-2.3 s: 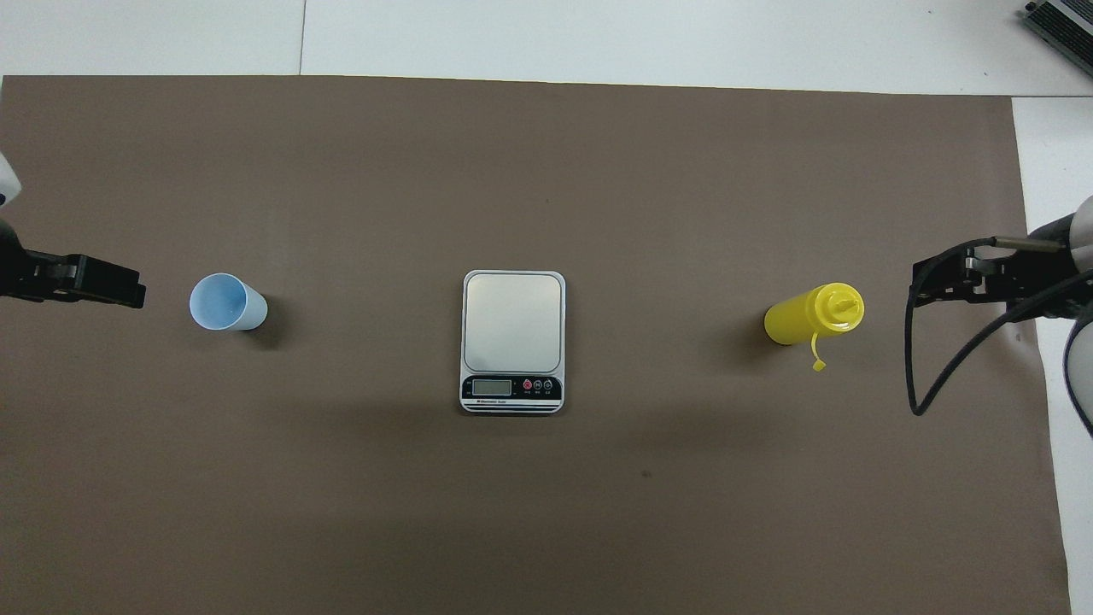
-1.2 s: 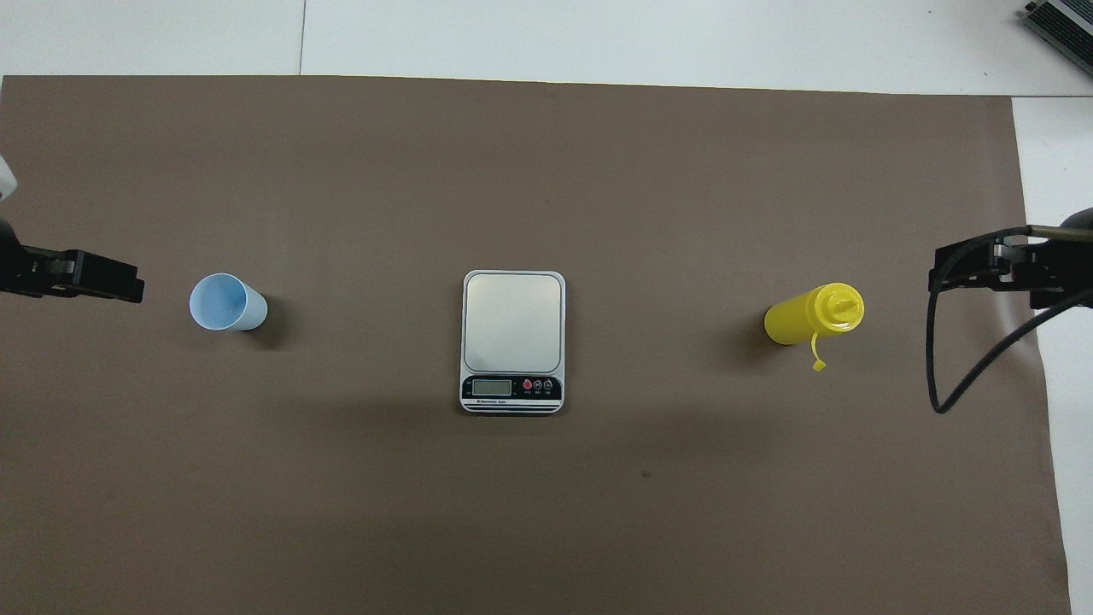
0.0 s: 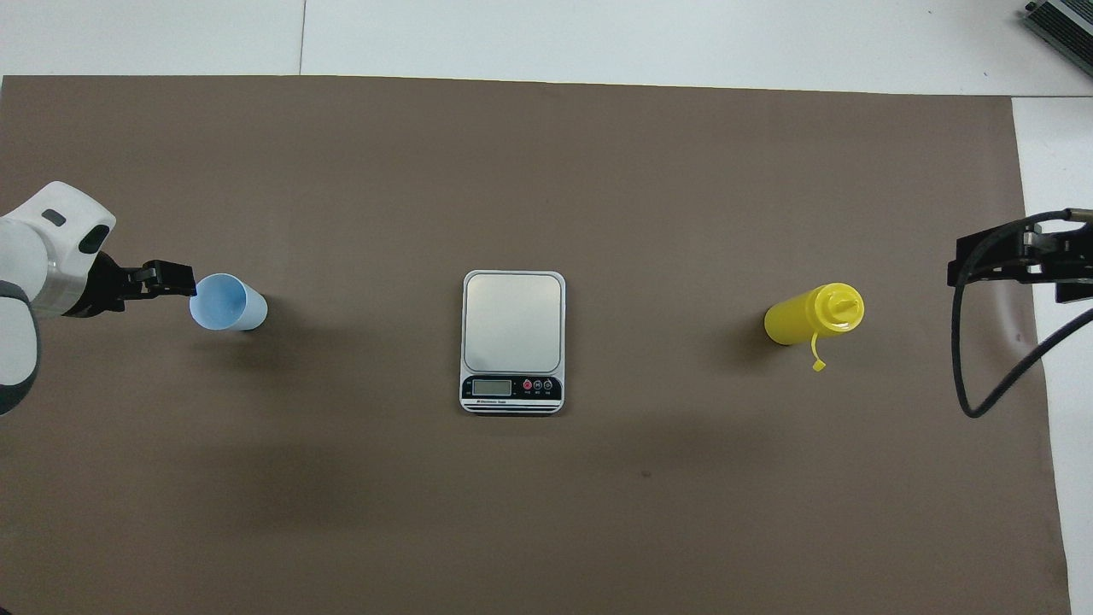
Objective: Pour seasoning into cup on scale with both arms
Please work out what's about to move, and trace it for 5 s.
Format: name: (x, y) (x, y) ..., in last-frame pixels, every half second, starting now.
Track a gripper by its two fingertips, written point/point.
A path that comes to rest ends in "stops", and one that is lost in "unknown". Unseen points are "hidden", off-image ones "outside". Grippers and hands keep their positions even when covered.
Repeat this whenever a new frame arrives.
light blue cup: (227, 302) (227, 302) (230, 302) (229, 285) (252, 260) (324, 257) (444, 282) (488, 296) (507, 301) stops
robot's left gripper: (199, 295)/(134, 311) (219, 297)/(159, 320) (225, 303)/(194, 316) (197, 294)/(196, 295) (225, 263)/(223, 264) (357, 271)/(355, 271) (440, 291)/(438, 292) (475, 303)/(473, 304) (482, 303)/(480, 303) (491, 301)/(473, 305) (482, 281)/(424, 295)
robot's right gripper: (1056, 289)/(955, 274) (1049, 288)/(949, 274) (1040, 292)/(941, 278) (1036, 299)/(939, 285) stops

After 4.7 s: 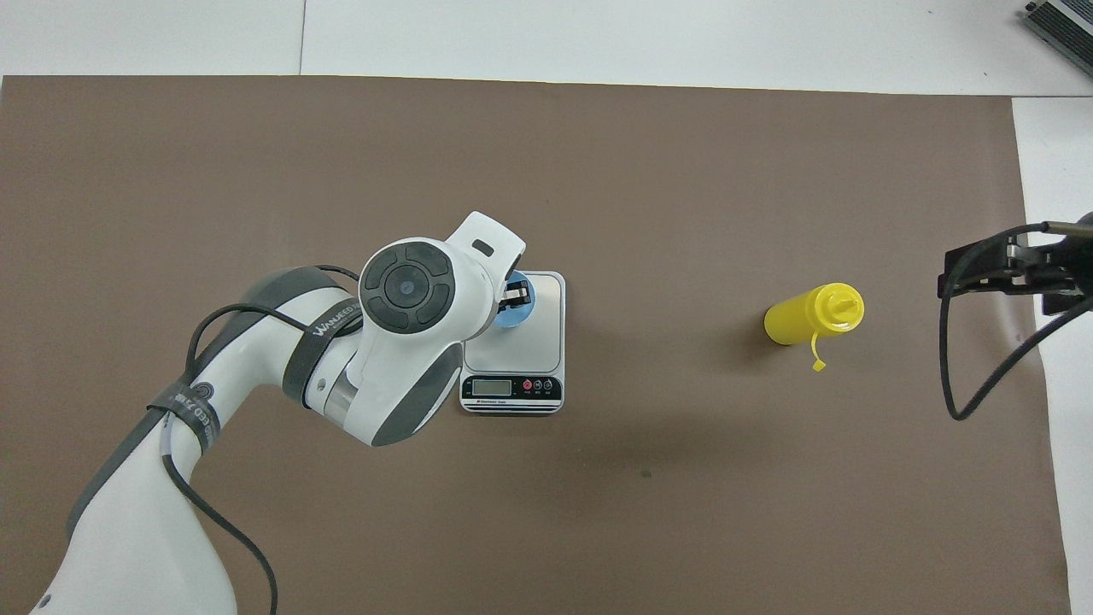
yellow squeeze bottle: (813, 314) (813, 314) (813, 314) (813, 314) (813, 314) (813, 314) (812, 315) (796, 321) (790, 313) (779, 300) (770, 296)
robot's left gripper: (494, 299)/(467, 305) (452, 269)/(386, 284) (338, 261)/(263, 268) (223, 275)/(139, 276) (166, 289)/(70, 287) (154, 284)/(60, 286) (148, 287)/(54, 287) (144, 289)/(49, 290) stops
robot's right gripper: (1041, 302)/(944, 287) (1043, 302)/(945, 287) (1043, 305)/(947, 297) (1000, 318)/(928, 344) (975, 306)/(932, 360) (913, 301)/(894, 362) (848, 302)/(834, 358) (799, 306)/(783, 360) (786, 290)/(766, 343) (771, 285)/(755, 321) (727, 265)/(709, 301)

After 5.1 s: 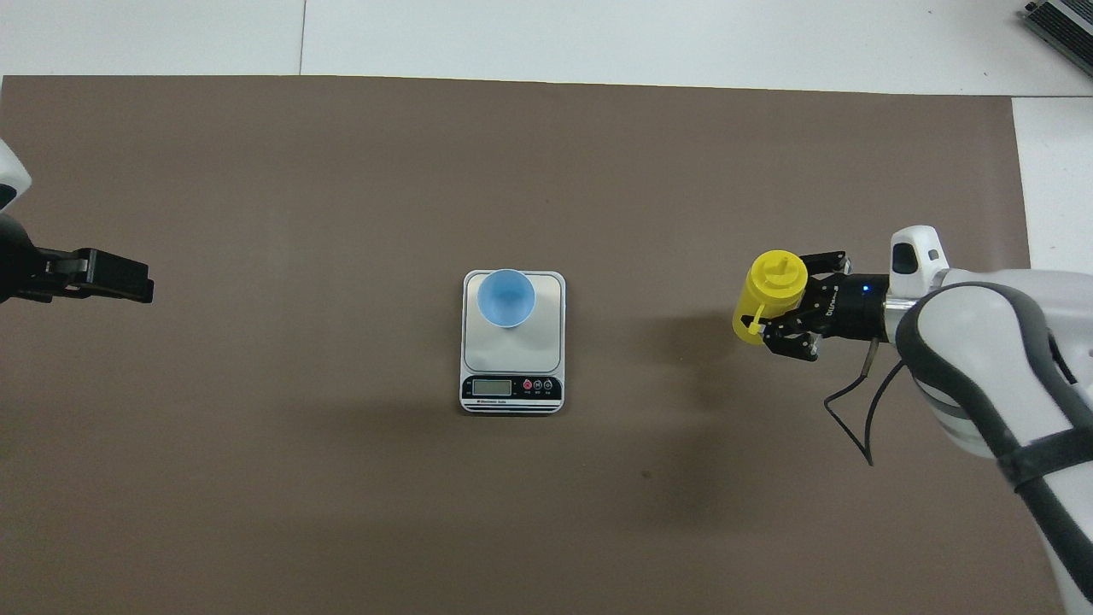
yellow squeeze bottle: (768, 296) hidden (663, 285) (638, 276) (628, 268) (647, 266) (644, 268) (630, 277) (640, 268) (666, 271) (700, 280)
robot's right gripper: (720, 265)/(701, 302) (687, 266)/(671, 307) (667, 261)/(659, 303) (621, 243)/(621, 286) (624, 245)/(629, 287) (645, 243)/(651, 287) (631, 254)/(639, 295) (628, 254)/(636, 295) (637, 245)/(643, 287) (709, 252)/(703, 295) (740, 282)/(729, 321)

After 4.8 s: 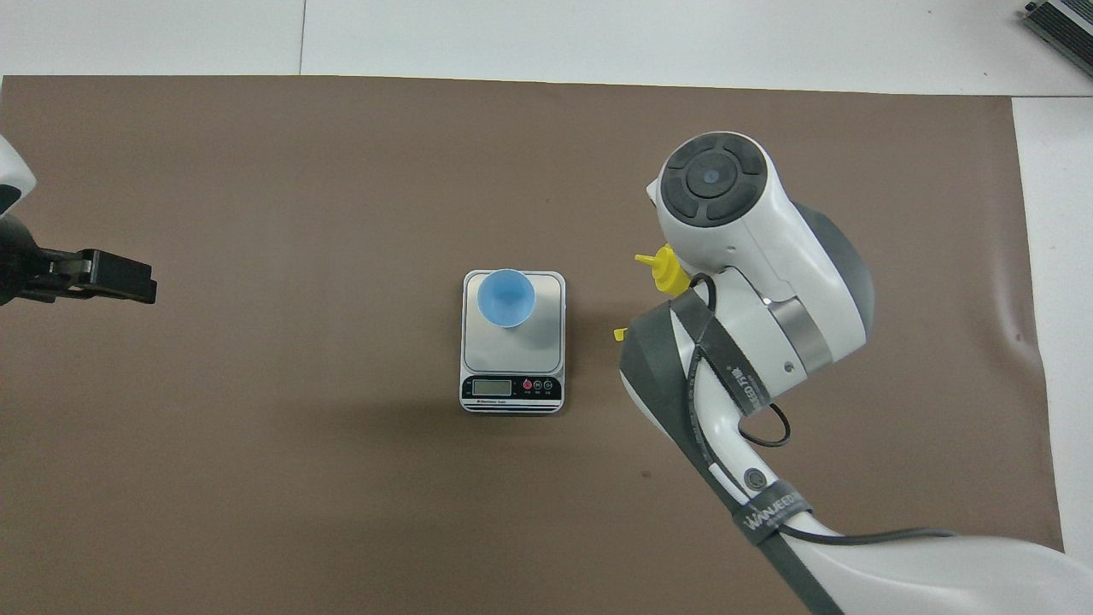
yellow squeeze bottle: (693, 273) (714, 293) (728, 305) (748, 314) (779, 330) (780, 332) (791, 341) stops
robot's right gripper: (735, 263)/(725, 304) (748, 292)/(737, 330) (745, 298)/(735, 334) (760, 307)/(749, 342) (768, 316)/(755, 352) (786, 304)/(765, 361) (841, 321)/(826, 381) (887, 320)/(876, 384) (905, 346)/(875, 409) (955, 365)/(882, 404) (968, 320)/(881, 335)

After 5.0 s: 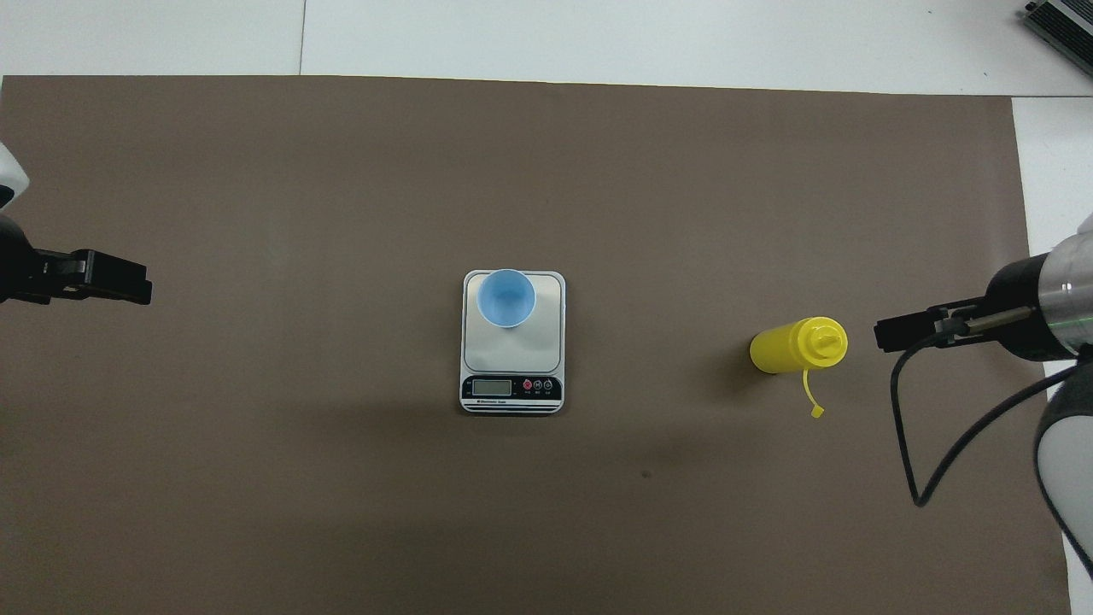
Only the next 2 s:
robot's right gripper: (968, 320)/(881, 336) (954, 294)/(866, 287) (951, 304)/(864, 293) (945, 299)/(859, 288) (962, 307)/(874, 294)

